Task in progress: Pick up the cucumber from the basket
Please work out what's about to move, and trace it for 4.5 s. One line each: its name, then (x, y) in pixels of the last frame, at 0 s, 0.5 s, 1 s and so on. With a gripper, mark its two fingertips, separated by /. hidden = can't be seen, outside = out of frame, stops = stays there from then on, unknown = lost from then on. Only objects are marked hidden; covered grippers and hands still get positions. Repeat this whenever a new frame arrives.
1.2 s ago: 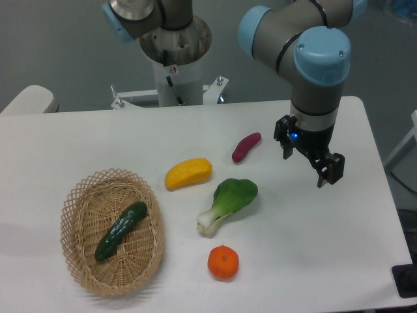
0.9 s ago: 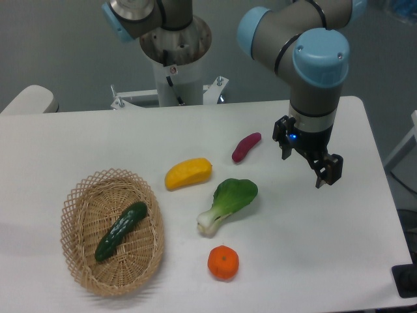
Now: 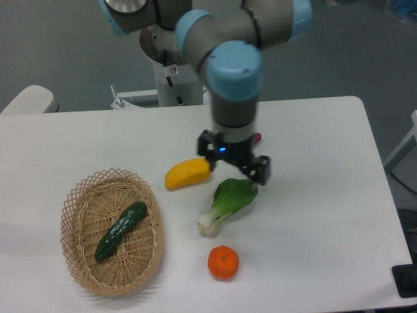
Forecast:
dark green cucumber: (121, 231) (121, 231) (121, 231) (121, 231) (121, 231) (120, 231) (117, 233) (146, 233) (204, 222) (272, 201)
gripper: (254, 185)/(217, 168) (179, 190)/(143, 180) (143, 219)/(111, 205) (136, 228)/(107, 210) (131, 233)/(102, 215) (122, 229)/(113, 224) (120, 231)/(114, 227) (134, 236)/(127, 232) (205, 222)/(197, 217) (286, 198)/(279, 193)

